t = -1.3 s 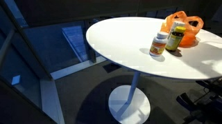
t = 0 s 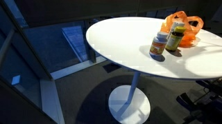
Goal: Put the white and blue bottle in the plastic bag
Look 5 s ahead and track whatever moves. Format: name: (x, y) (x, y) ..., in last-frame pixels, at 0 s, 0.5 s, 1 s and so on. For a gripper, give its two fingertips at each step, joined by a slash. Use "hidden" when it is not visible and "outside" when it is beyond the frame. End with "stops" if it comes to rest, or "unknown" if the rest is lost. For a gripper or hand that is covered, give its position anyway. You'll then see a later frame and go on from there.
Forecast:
white and blue bottle: (174, 32) (174, 32) (174, 32) (174, 32) (174, 32) (174, 32) (174, 32) (174, 32) (174, 32) (173, 32) (170, 27)
robot gripper: outside outside outside (195, 18)/(207, 20) (182, 19)/(195, 20) (177, 19)/(189, 20) (175, 20)/(187, 21) (173, 20)/(185, 22) (171, 23)/(183, 24) (172, 24)/(180, 24) (171, 19)/(178, 18)

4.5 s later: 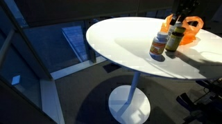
white and blue bottle: (173, 32) (170, 27) (168, 14) hidden hidden hidden (186, 7) (183, 14) (175, 19) (171, 23) (170, 24)
robot gripper: (172, 24)/(180, 24) (171, 19)/(178, 18) outside outside outside outside outside (185, 5)/(193, 5) (176, 10)/(184, 10) (172, 14)/(179, 15) (170, 9)/(181, 11)

